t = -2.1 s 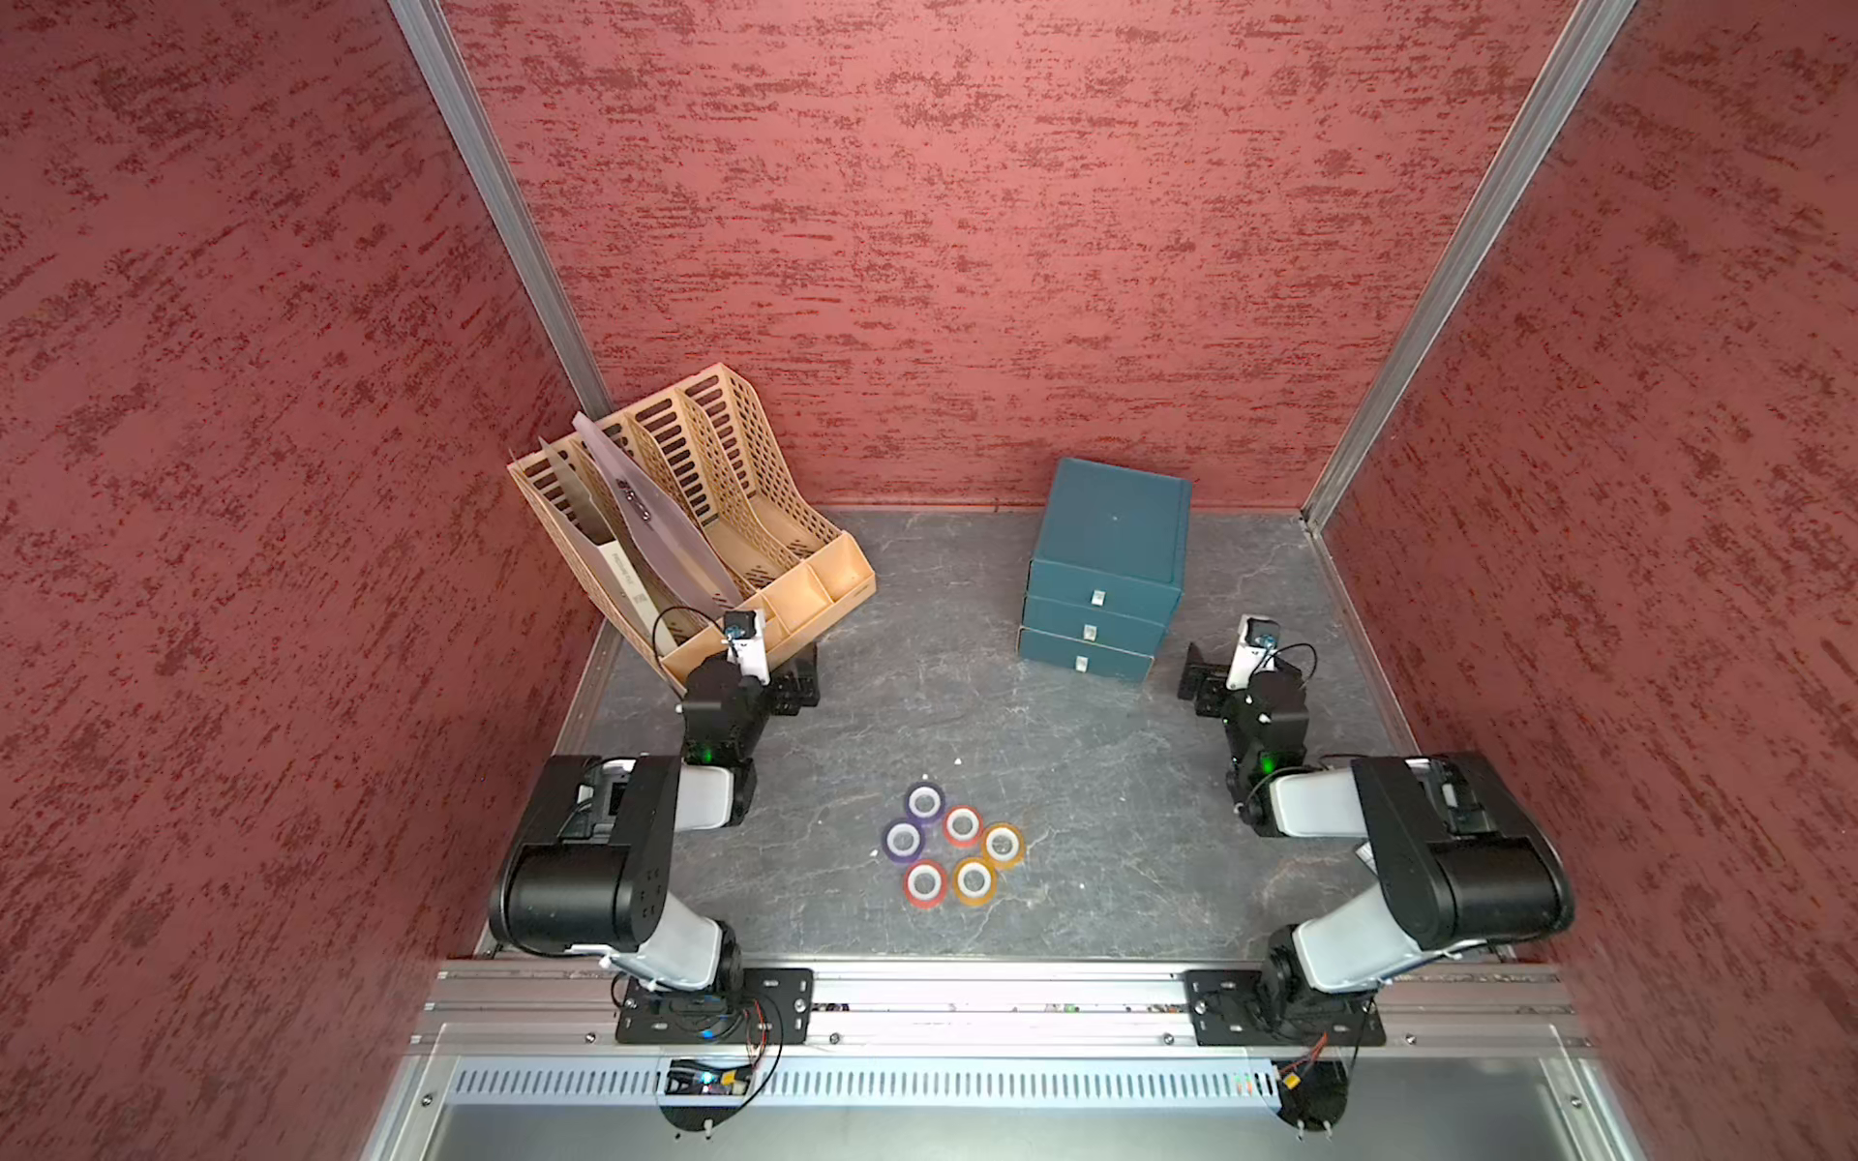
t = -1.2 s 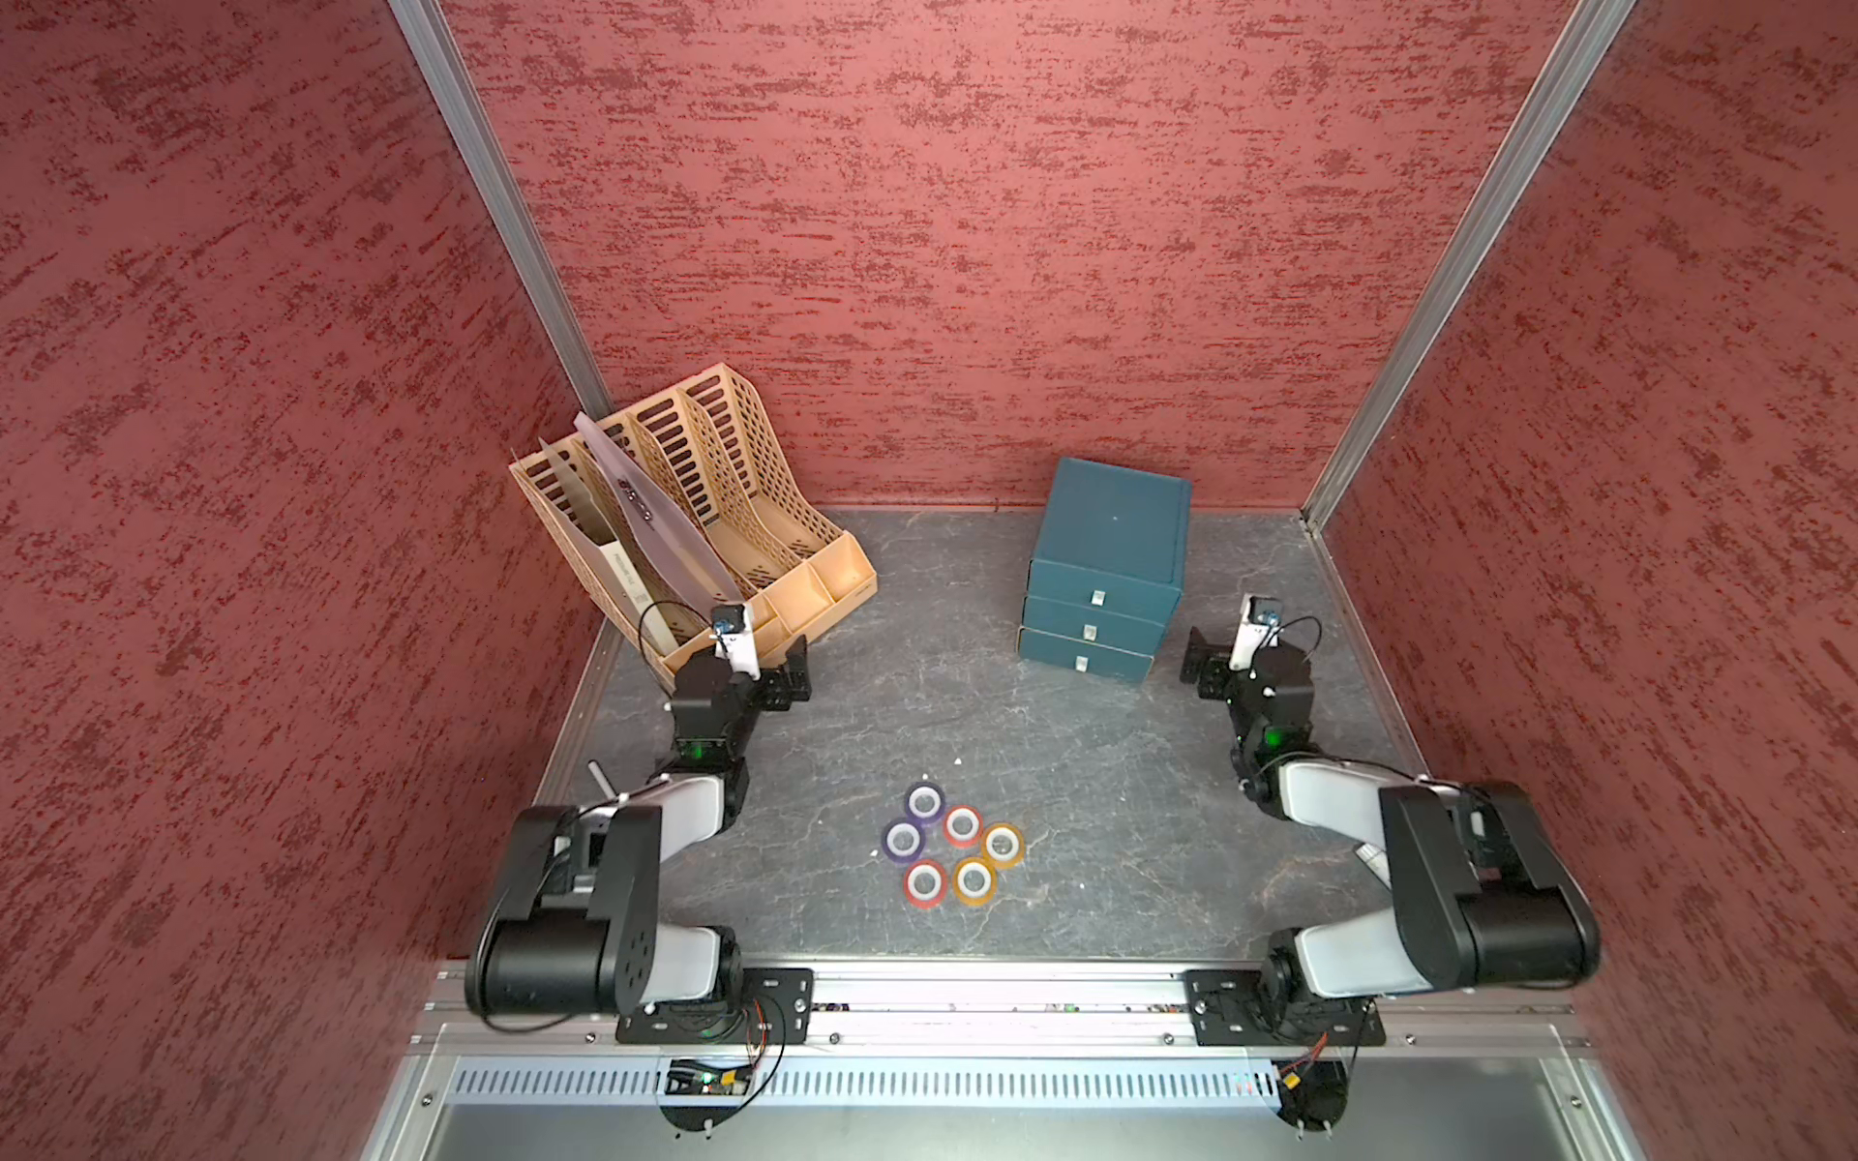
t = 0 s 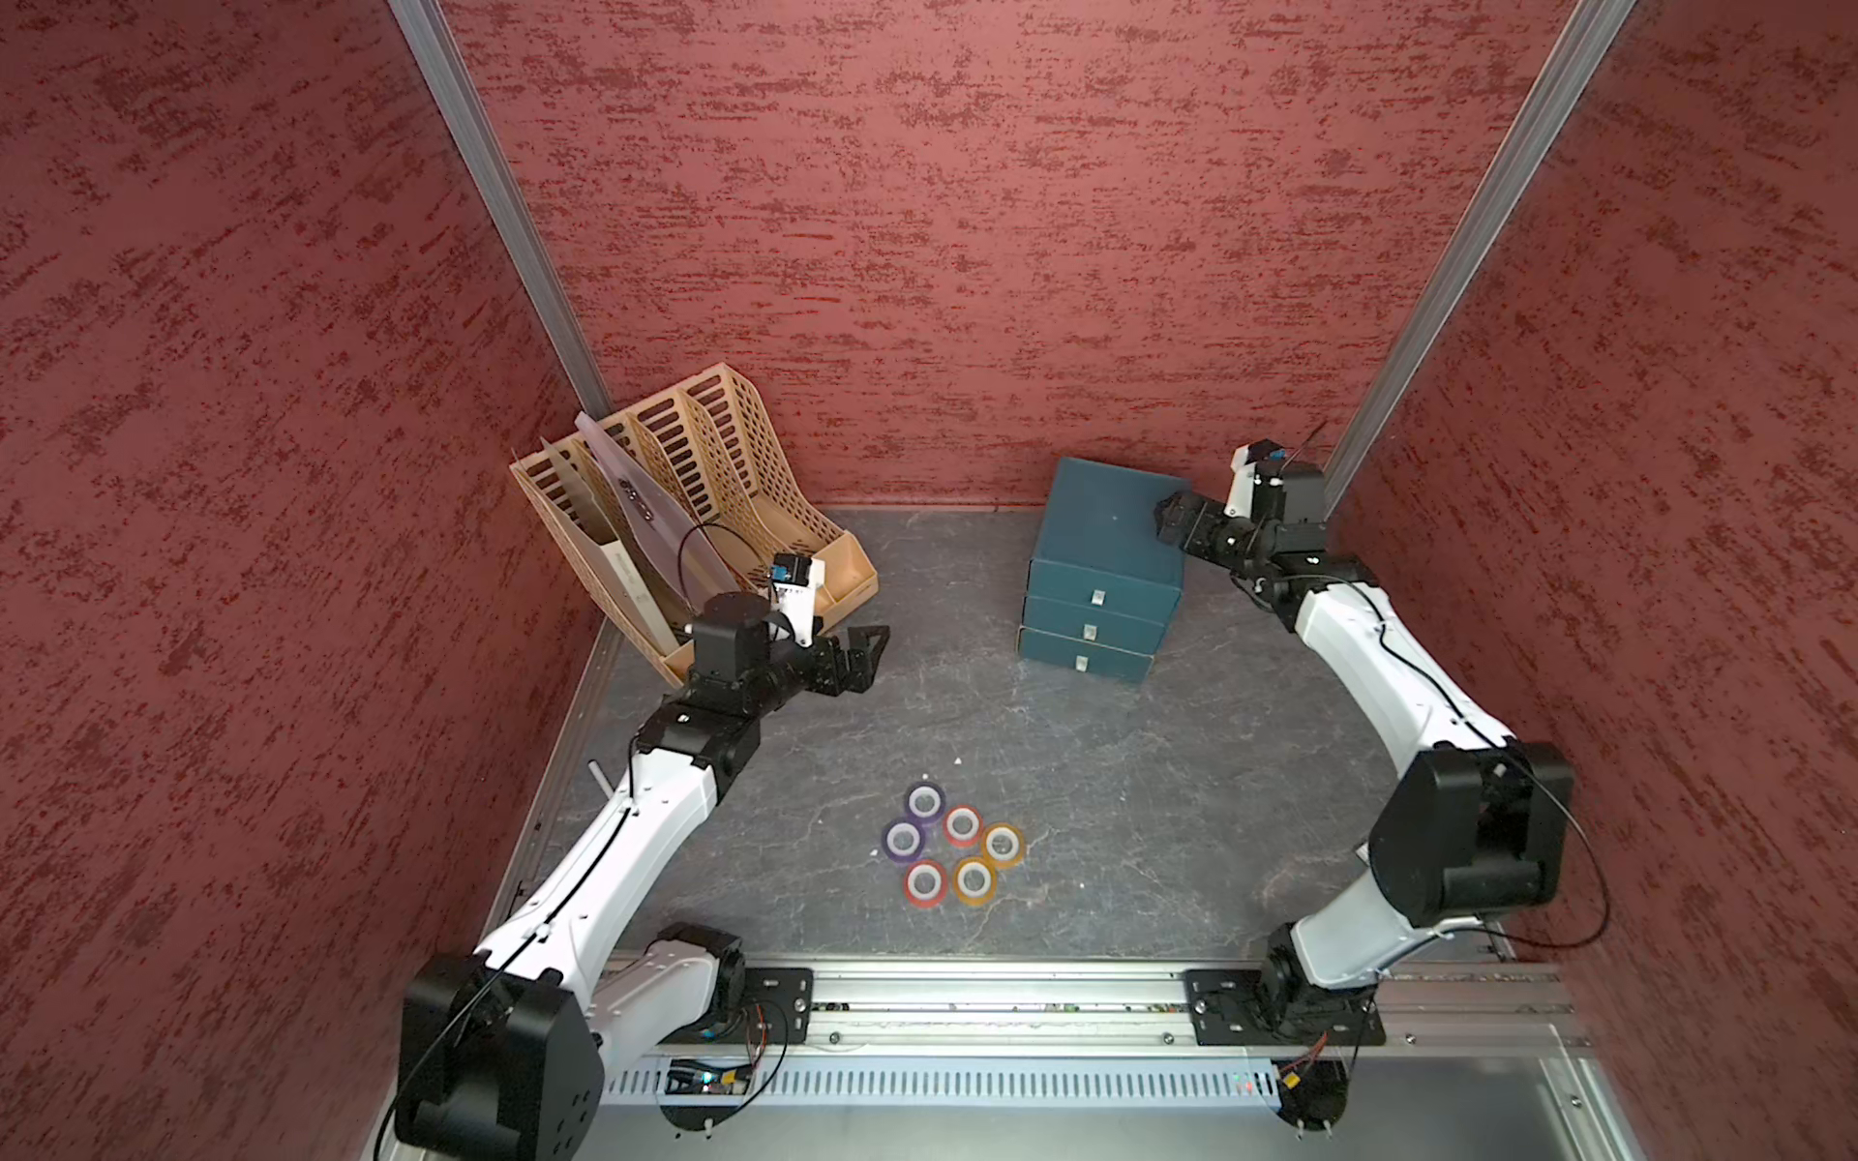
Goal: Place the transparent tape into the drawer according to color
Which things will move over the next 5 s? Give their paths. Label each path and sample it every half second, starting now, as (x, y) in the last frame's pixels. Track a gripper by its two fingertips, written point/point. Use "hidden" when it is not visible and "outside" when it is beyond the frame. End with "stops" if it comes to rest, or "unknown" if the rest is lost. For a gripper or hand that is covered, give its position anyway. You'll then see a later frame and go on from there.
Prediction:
teal drawer cabinet: (1106, 569) (1094, 569) (1077, 569) (1012, 582) (961, 589) stops
teal drawer with white tab: (1100, 589) (1091, 589) (1077, 589) (1019, 605) (972, 610) stops
teal drawer with white tab: (1095, 624) (1085, 624) (1071, 624) (1017, 642) (972, 644) stops
robot's left gripper: (825, 621)/(888, 632) (846, 621)/(904, 634) (849, 622)/(906, 636) (849, 625)/(907, 637) (849, 617)/(907, 628) (864, 591)/(920, 589) (869, 580)/(918, 569) (872, 585)/(916, 573) (877, 577)/(916, 567) stops
robot's right gripper: (1161, 507)/(1219, 531) (1130, 515)/(1181, 538) (1099, 518)/(1143, 531) (1022, 531)/(1063, 535) (976, 534)/(1019, 534) (1032, 522)/(1092, 519) (993, 629)/(1053, 627) (978, 625)/(1021, 635) (962, 597)/(1005, 606) (969, 601)/(1000, 613) (967, 595)/(986, 605)

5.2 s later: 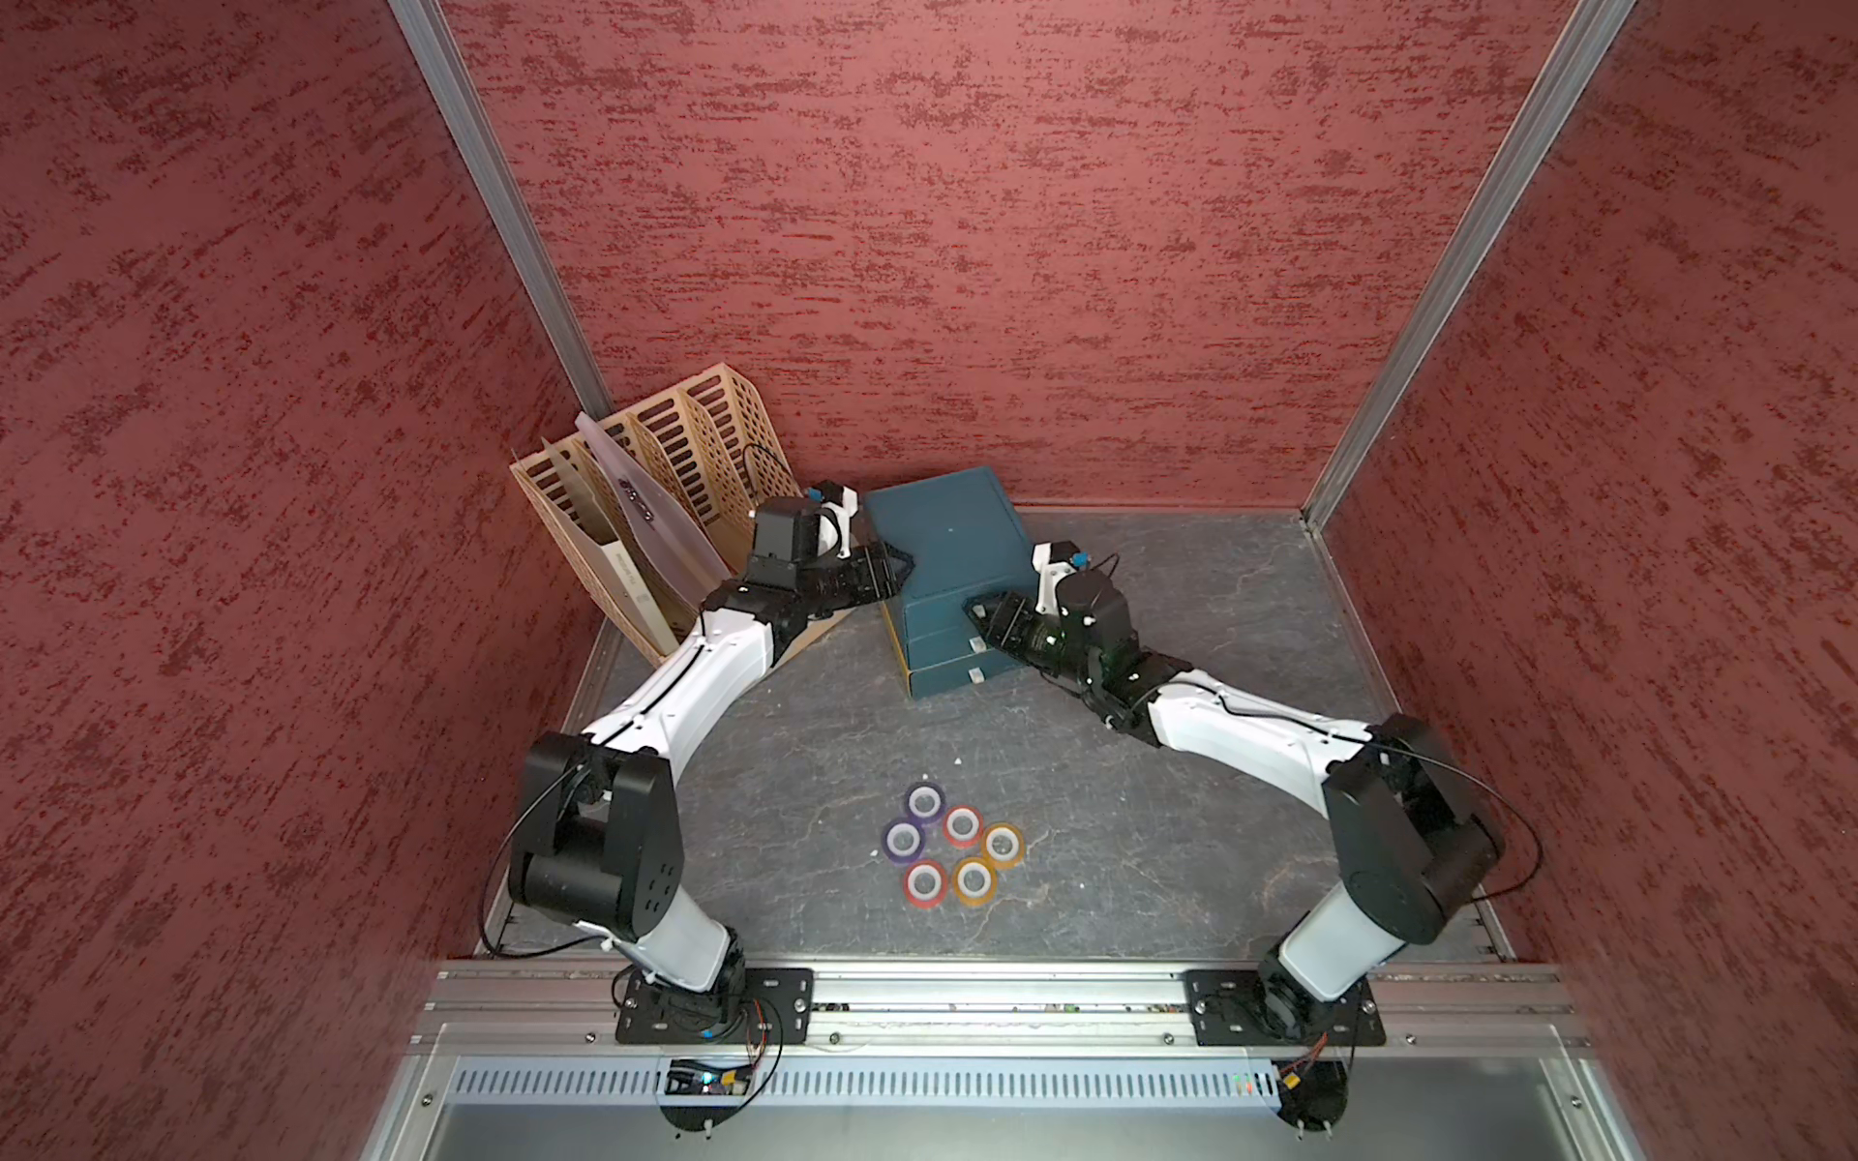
robot's left gripper: (878, 571)/(911, 562) (878, 571)/(911, 562) (882, 568)/(911, 561) (888, 561)/(909, 555) (889, 559)/(909, 554) (890, 558)/(909, 553) (887, 558)/(909, 552) (862, 559)/(909, 548) (829, 624)/(884, 610) (811, 686)/(863, 666) (813, 691)/(863, 670)
robot's right gripper: (969, 601)/(987, 613) (970, 597)/(984, 609) (976, 605)/(977, 606) (984, 615)/(985, 617) (991, 642)/(993, 643) (989, 673)/(990, 674) (976, 674)/(1007, 692) (993, 718)/(1050, 726) (1012, 796)/(1078, 784) (992, 836)/(1047, 814) (1001, 843)/(1045, 826)

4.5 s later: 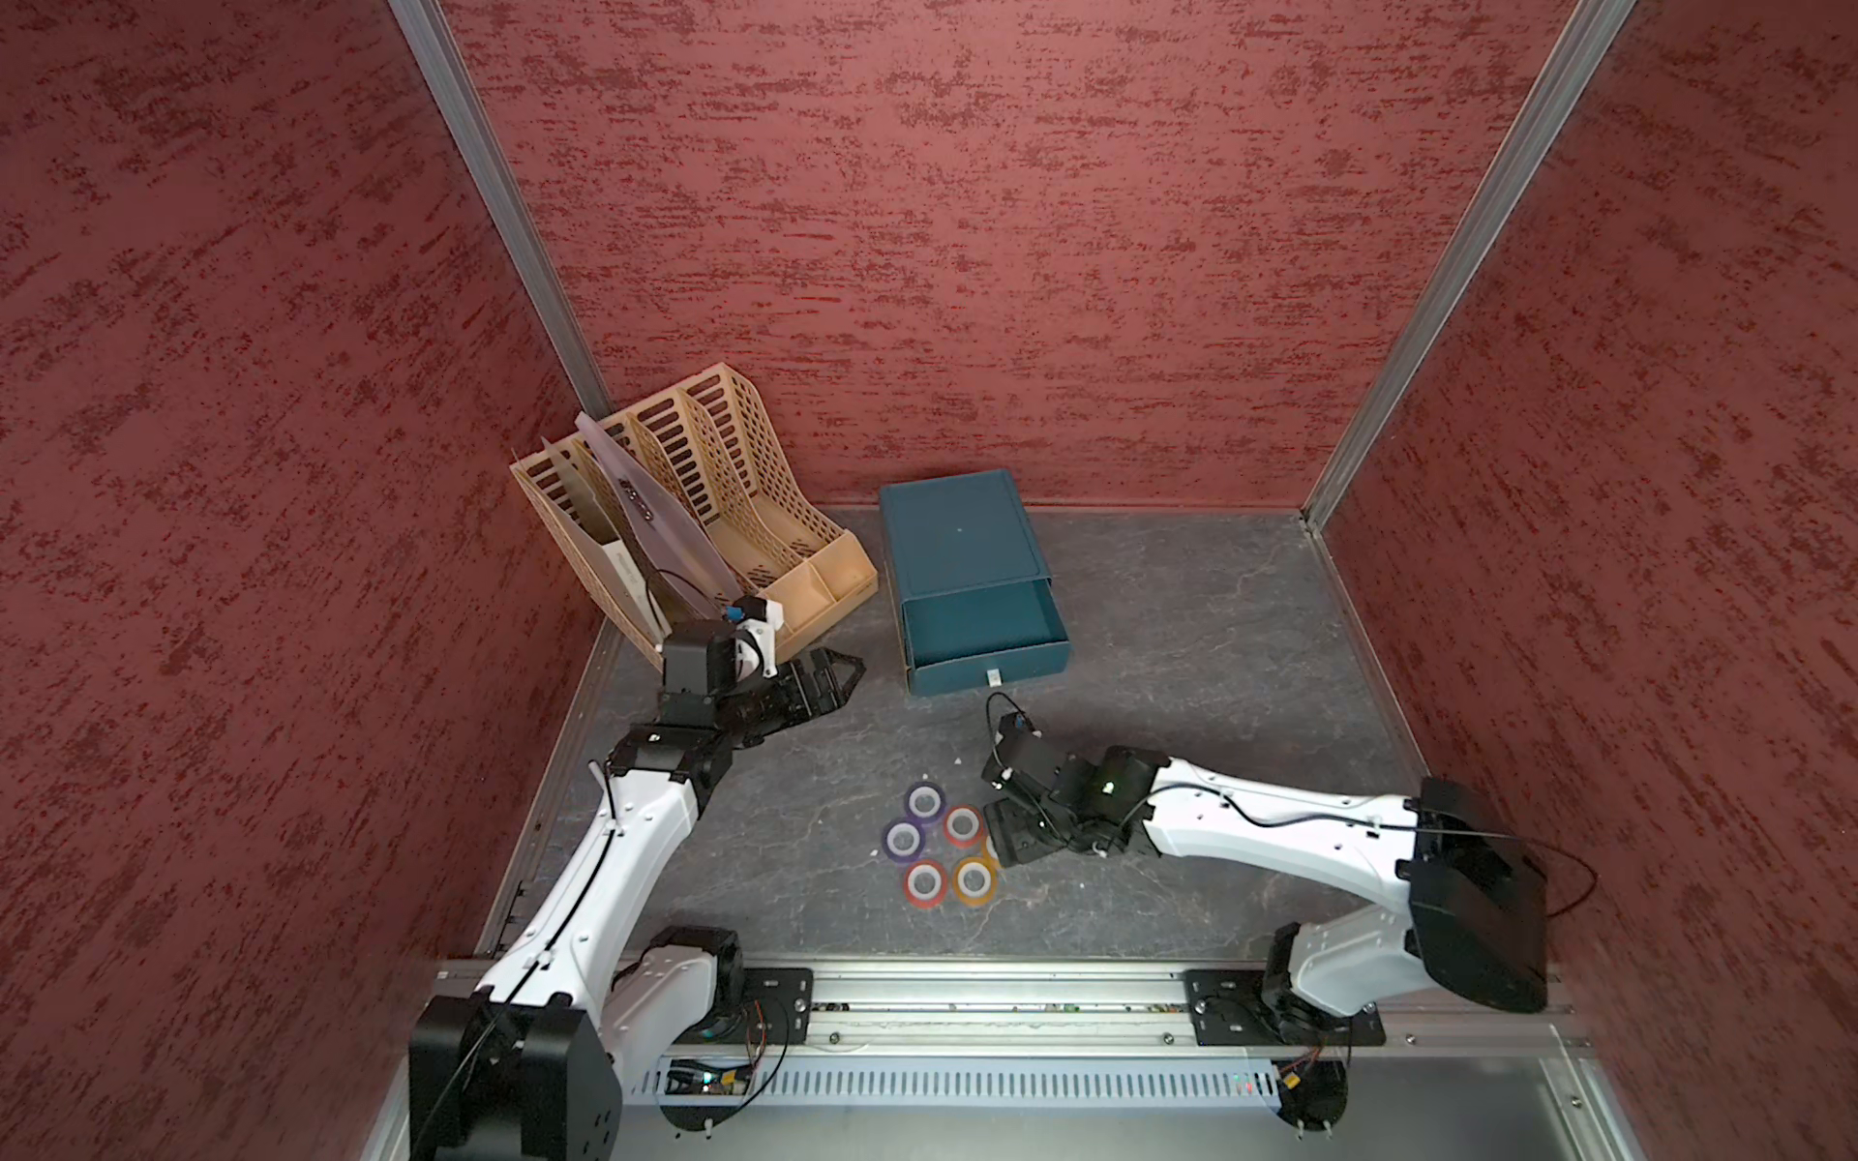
yellow tape roll: (1002, 845) (1002, 845) (1002, 845) hidden hidden (1013, 796) (993, 692) (959, 623) (945, 634) stops
robot's right gripper: (992, 836)/(1048, 814) (1001, 843)/(1045, 826) (1009, 849)/(1041, 837) (1021, 851)/(1035, 846) (1023, 849)/(1034, 845) (1026, 793)/(1038, 790) (1033, 670)/(1046, 668) (977, 618)/(988, 615) (954, 620)/(975, 615) (953, 624)/(989, 616) (974, 722)/(1049, 700)

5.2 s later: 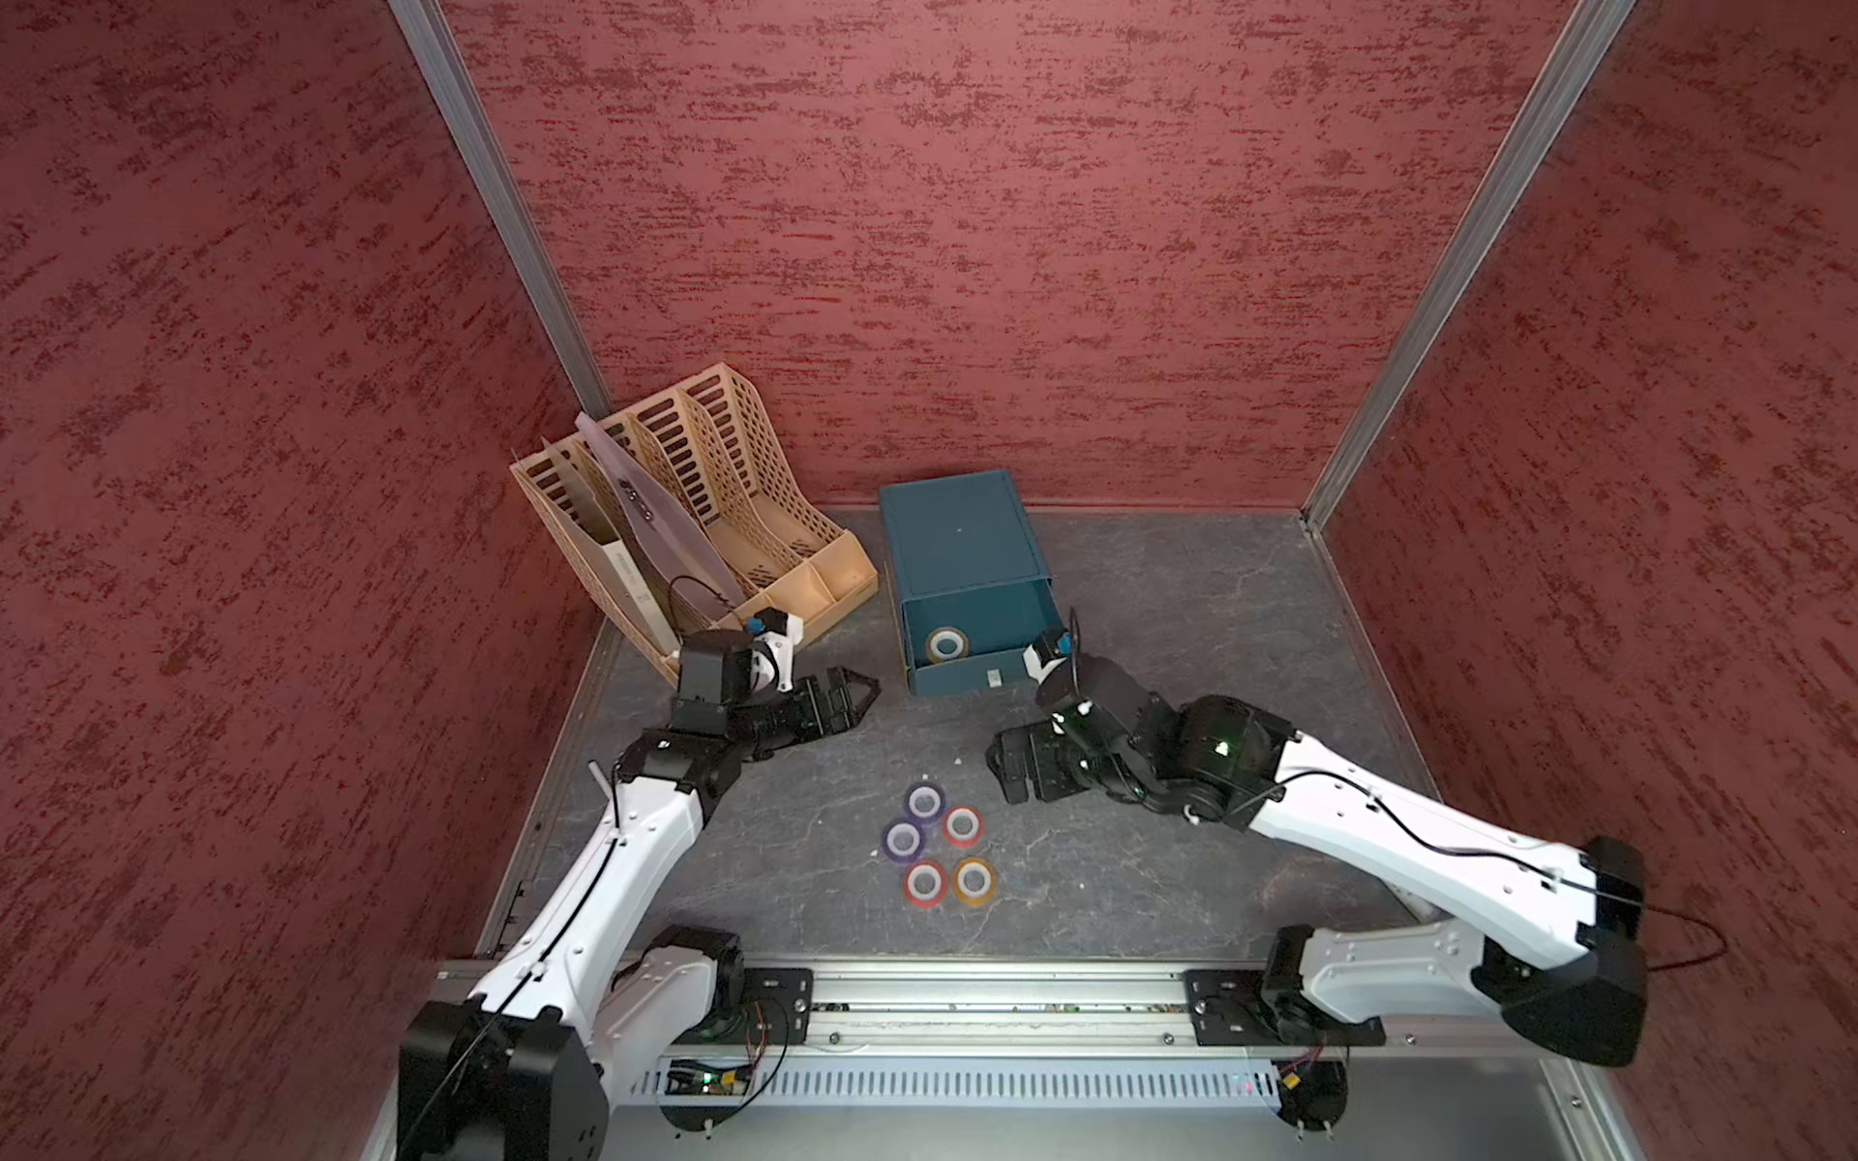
yellow tape roll: (972, 879) (972, 879) (972, 879) (972, 879) (972, 879) (972, 879) hidden (996, 766) (1025, 704) (1022, 623) (1008, 603)
robot's right gripper: (988, 760)/(1062, 739) (981, 841)/(1052, 814) (975, 870)/(1026, 849) (975, 885)/(1016, 866) (987, 884)/(1008, 874) (994, 882)/(1005, 877) (992, 850)/(1004, 844) (1002, 788)/(1015, 783) (1045, 704)/(1058, 701) (1047, 609)/(1060, 607) (1027, 599)/(1038, 598)

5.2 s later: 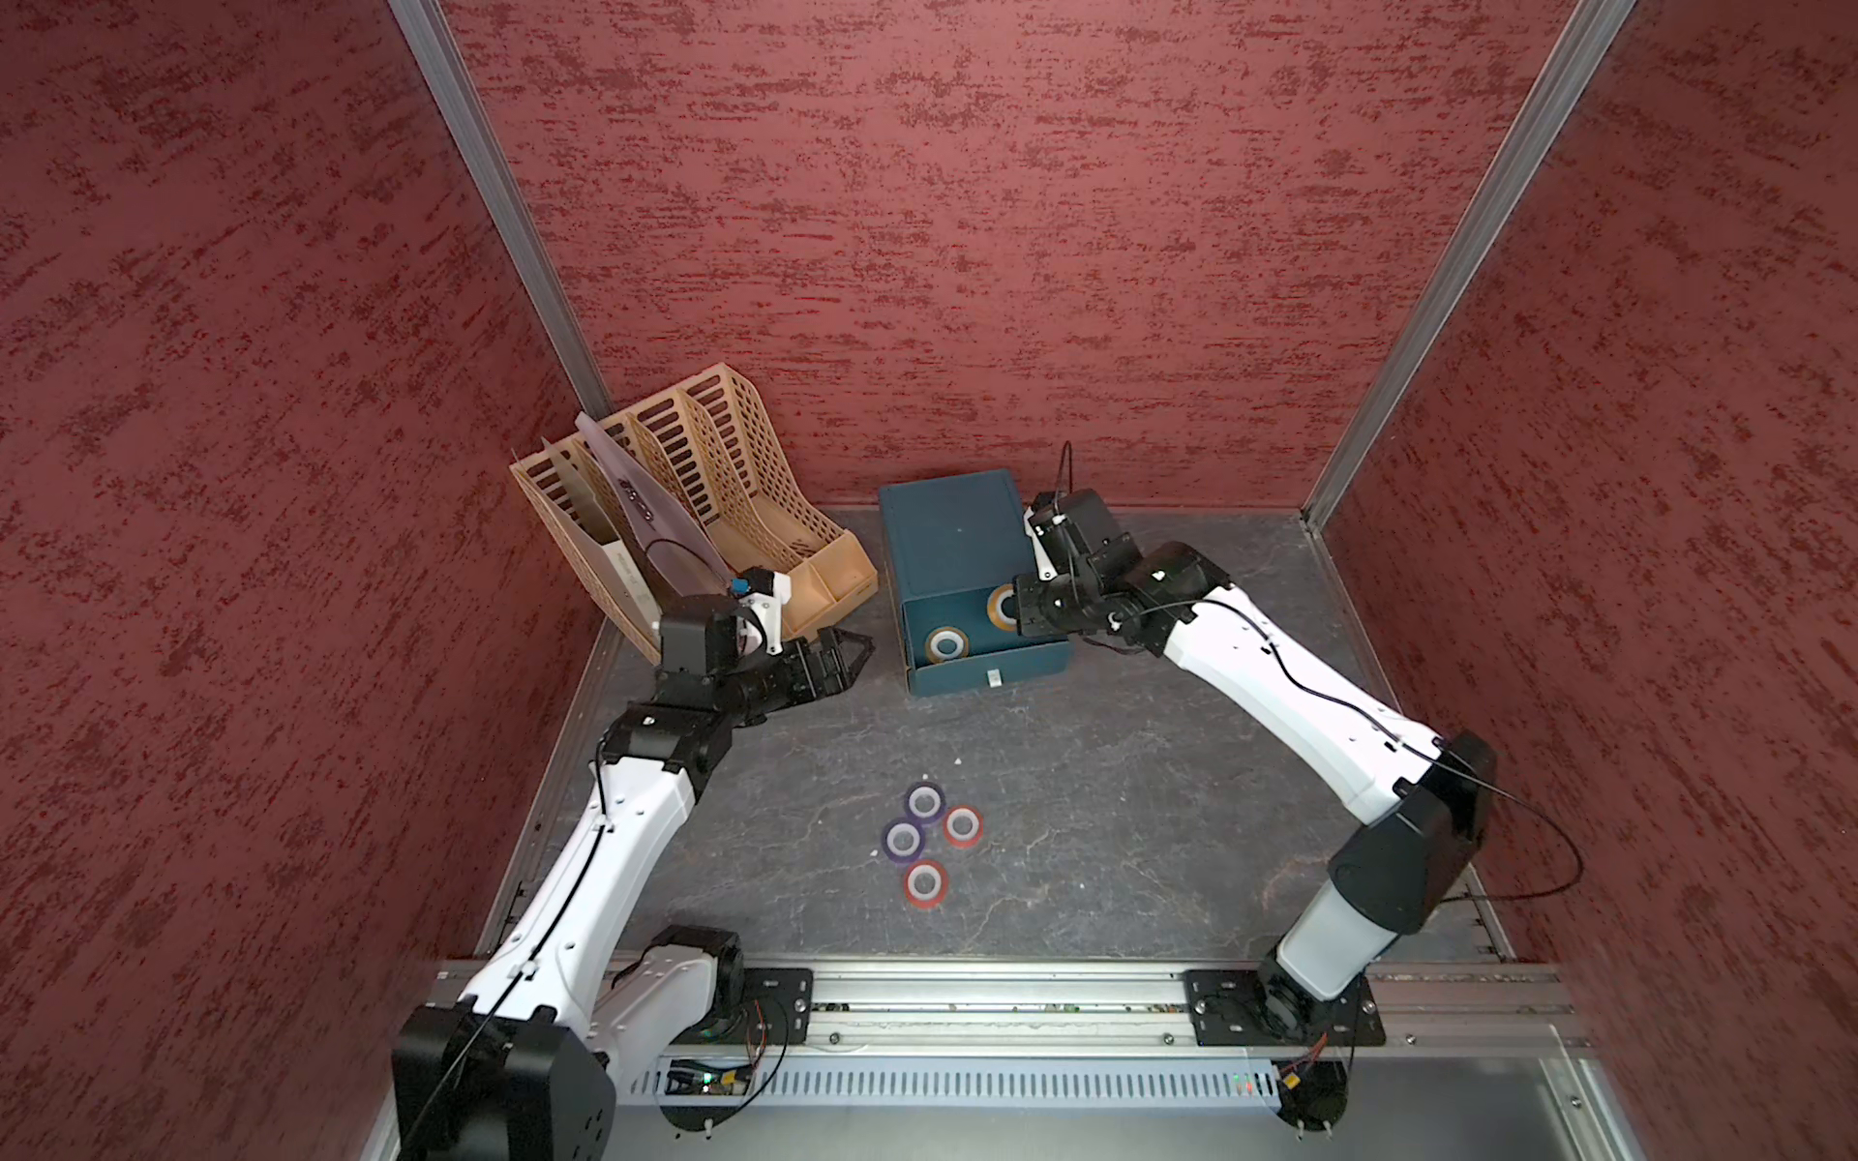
yellow tape roll: (1004, 607) (996, 643) (993, 644) (993, 644) (993, 644) (992, 642) (988, 631) (984, 618) hidden hidden hidden
robot's left gripper: (818, 660)/(871, 644) (840, 612)/(892, 597) (872, 569)/(925, 556) (888, 576)/(930, 568) stops
robot's right gripper: (1021, 604)/(1036, 602) (998, 607)/(1050, 602) (984, 639)/(1056, 621) (976, 699)/(1047, 676) (968, 710)/(1022, 691) (966, 691)/(1010, 679) (953, 669)/(998, 657) (944, 648)/(990, 634) (949, 630)/(996, 617) (947, 622)/(996, 610) (963, 625)/(1013, 618)

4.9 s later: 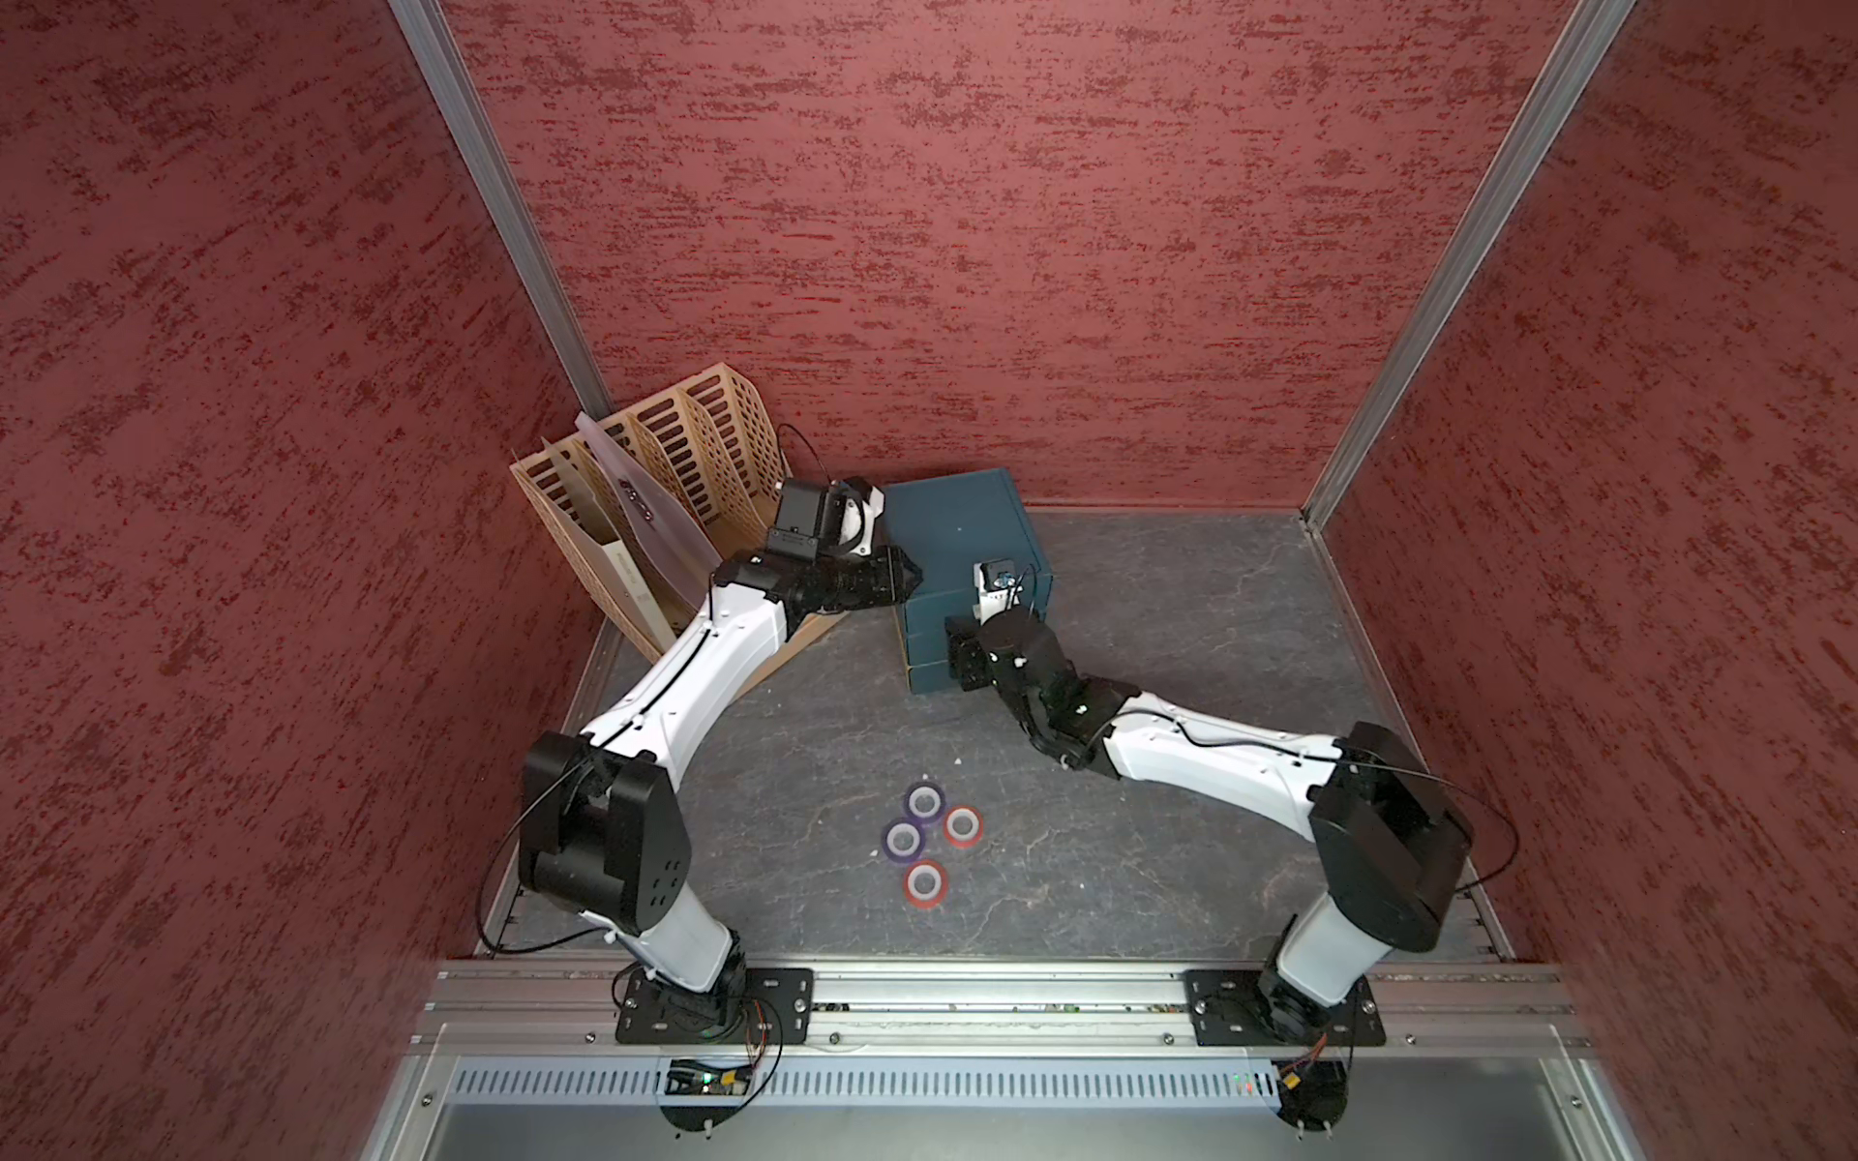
robot's left gripper: (896, 581)/(922, 577) (896, 581)/(921, 577) (896, 581)/(921, 577) (894, 582)/(919, 578) (893, 582)/(918, 578) (894, 582)/(918, 578) (894, 582)/(918, 578) (895, 582)/(919, 579) (886, 588)/(925, 582) (860, 608)/(921, 599) (839, 721)/(901, 706)
robot's right gripper: (951, 620)/(1001, 610) (989, 664)/(1032, 668) (987, 644)/(1010, 662) (974, 641)/(989, 658) (974, 639)/(981, 647) (982, 650)/(983, 651) (992, 694)/(992, 695) (989, 715)/(995, 721) (980, 722)/(1005, 739) (983, 742)/(1036, 756) (998, 780)/(1060, 781)

